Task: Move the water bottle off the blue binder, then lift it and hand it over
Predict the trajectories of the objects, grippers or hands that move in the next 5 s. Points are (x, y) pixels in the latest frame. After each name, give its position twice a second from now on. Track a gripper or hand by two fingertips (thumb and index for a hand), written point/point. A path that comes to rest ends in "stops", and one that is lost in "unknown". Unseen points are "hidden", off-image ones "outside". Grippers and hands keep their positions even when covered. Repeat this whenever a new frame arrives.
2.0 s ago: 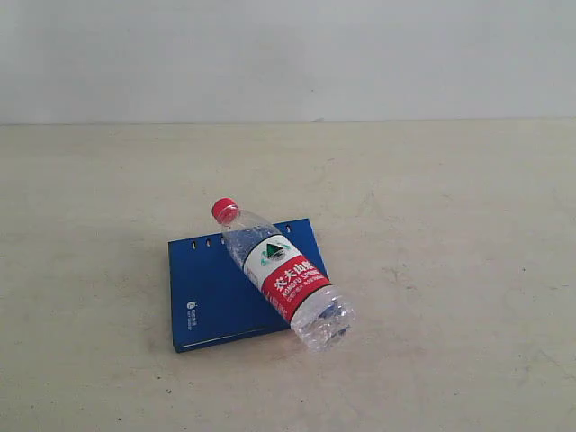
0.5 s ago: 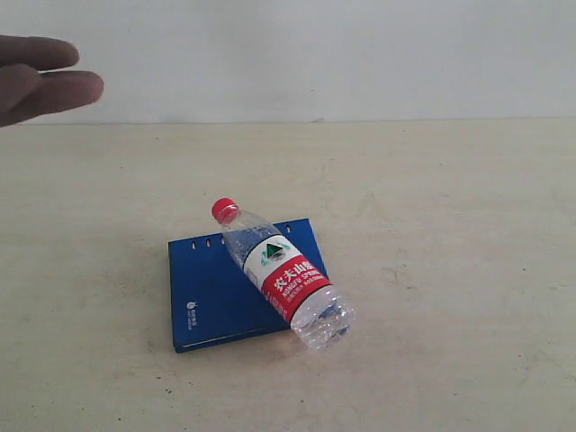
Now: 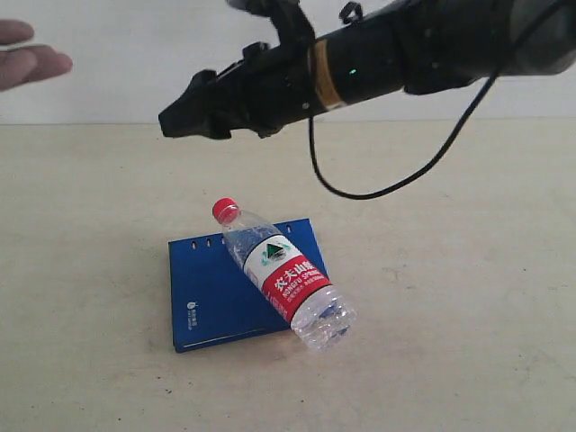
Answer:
clear water bottle with red cap and label: (284, 276) (284, 276) (283, 278) (342, 247) (402, 216) (442, 188) (464, 147) (473, 150) (465, 142) (464, 150) (471, 143)
human hand: (32, 31)/(52, 54) (18, 3)/(43, 13) (25, 11)/(53, 19) (23, 22)/(56, 42) (21, 33)/(58, 66) (71, 91)/(103, 133) (91, 126)/(115, 165) (89, 124)/(114, 163) (84, 124)/(111, 163) stops
robot's right gripper: (161, 127)/(203, 122) (183, 187)/(224, 171) (206, 227)/(240, 210) (209, 214)/(229, 205) (312, 102)/(337, 89) (391, 92)/(419, 83) (458, 53)/(490, 48) (452, 61)/(486, 53) (451, 63)/(485, 54) (440, 75)/(475, 61) (461, 58)/(525, 35)

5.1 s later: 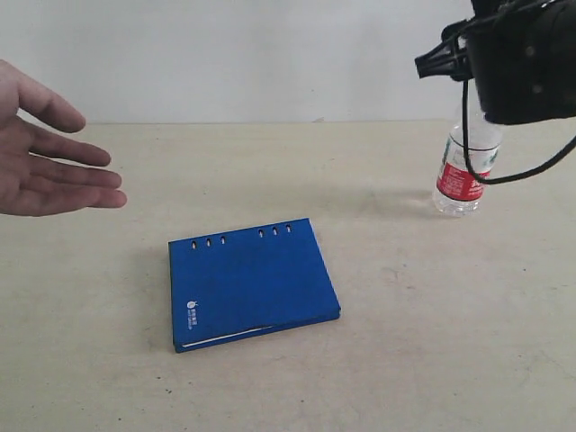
blue ring binder: (250, 283) (250, 283) (250, 283) (250, 283) (250, 283) (262, 293) (283, 310) (303, 326) (306, 328) (306, 328) (298, 318)
robot's left gripper: outside outside outside outside (127, 215)/(129, 215) (220, 214)/(238, 214) (184, 207)/(212, 213) (228, 280)/(243, 284) (225, 281)/(240, 283) (234, 287)/(246, 287) (245, 283)/(255, 278)
robot's right gripper: (473, 36)/(540, 13) outside outside (420, 400)/(455, 380) (350, 407)/(390, 394) (348, 413)/(386, 398) outside/(379, 426) outside/(379, 425) (371, 375)/(415, 380) (322, 389)/(364, 404) (293, 330)/(331, 341)

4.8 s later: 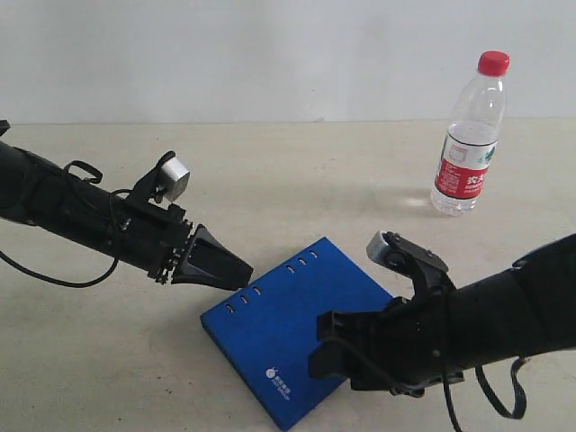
blue ring binder: (306, 328) (286, 303) (286, 303) (285, 306) (285, 308) (301, 321) (312, 329) (312, 329) (300, 326) (296, 324) (291, 315)
robot's left gripper: (243, 283)/(252, 279) (248, 271)/(257, 267) (230, 271)/(245, 269) (242, 277)/(252, 270) (207, 285)/(227, 282) (248, 343)/(264, 336) (250, 333)/(265, 324) (235, 304)/(253, 294) stops
robot's right gripper: (309, 372)/(349, 383) (295, 315)/(333, 326) (302, 316)/(340, 321) (336, 306)/(377, 311) (289, 318)/(327, 323) (288, 306)/(326, 309) (337, 324)/(381, 325) (364, 346)/(403, 356) (329, 346)/(362, 359) (286, 312)/(305, 326) (305, 317)/(331, 326)

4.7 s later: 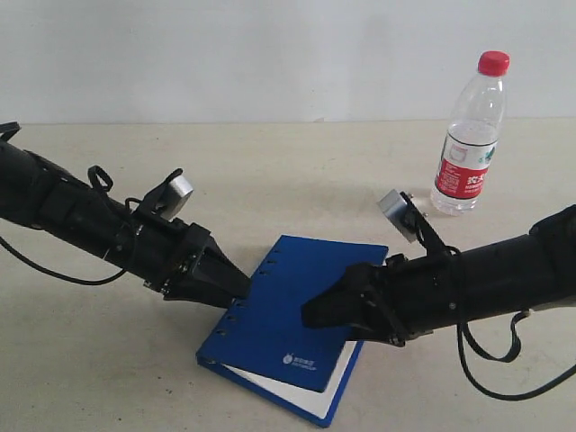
blue ring binder: (295, 323) (288, 310) (281, 297) (278, 289) (286, 290) (264, 287) (186, 252) (93, 188) (68, 138) (150, 92) (226, 60)
human hand: outside outside outside outside outside (202, 26)/(195, 12) (202, 72)/(205, 56) (155, 142)/(188, 95) (131, 68)/(172, 46) (134, 41)/(186, 27) outside
robot's left gripper: (235, 301)/(252, 291) (238, 297)/(255, 288) (220, 266)/(237, 257) (239, 247)/(250, 241) (260, 245)/(268, 244) (245, 244)/(253, 244) (187, 198)/(199, 202) (40, 107)/(60, 118) outside/(5, 38) outside/(33, 63) outside
robot's right gripper: (300, 318)/(325, 331) (308, 322)/(325, 326) (303, 320)/(305, 320) (295, 318)/(296, 318) (309, 325)/(310, 324) (347, 364)/(384, 346) (372, 324)/(372, 323) (459, 244)/(459, 244) (490, 250)/(490, 250) (491, 249)/(491, 249) (488, 254)/(488, 254)

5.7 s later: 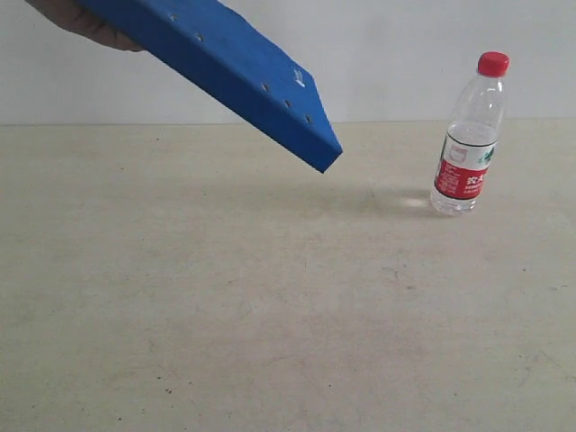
blue ring binder: (216, 65) (218, 94) (214, 119) (207, 143) (200, 166) (170, 186) (138, 211) (131, 227) (155, 220) (180, 213) (169, 228)
human hand: (148, 0)/(148, 47) (184, 23)/(152, 71) (185, 49)/(152, 100) (164, 77)/(150, 130) (142, 104)/(149, 161) (110, 120)/(105, 186) (88, 141)/(67, 212) (96, 161)/(65, 229) (119, 155)/(83, 227) (142, 149)/(100, 225) (138, 164)/(89, 241)

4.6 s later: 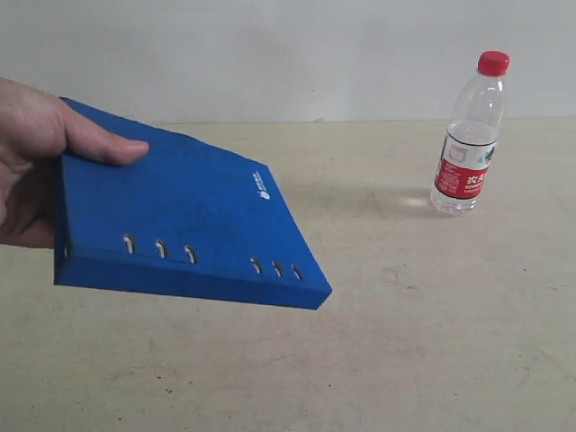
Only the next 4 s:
blue ring binder: (184, 212) (165, 232) (171, 209) (167, 227) (170, 238) (180, 250) (202, 263) (201, 249) (193, 229)
human hand: (147, 148)/(104, 225) (136, 168)/(85, 245) (138, 139)/(85, 220) (138, 156)/(85, 239) (141, 168)/(89, 250) (152, 180)/(101, 264) (174, 191)/(120, 280) (171, 181)/(121, 271) (163, 166)/(117, 255)

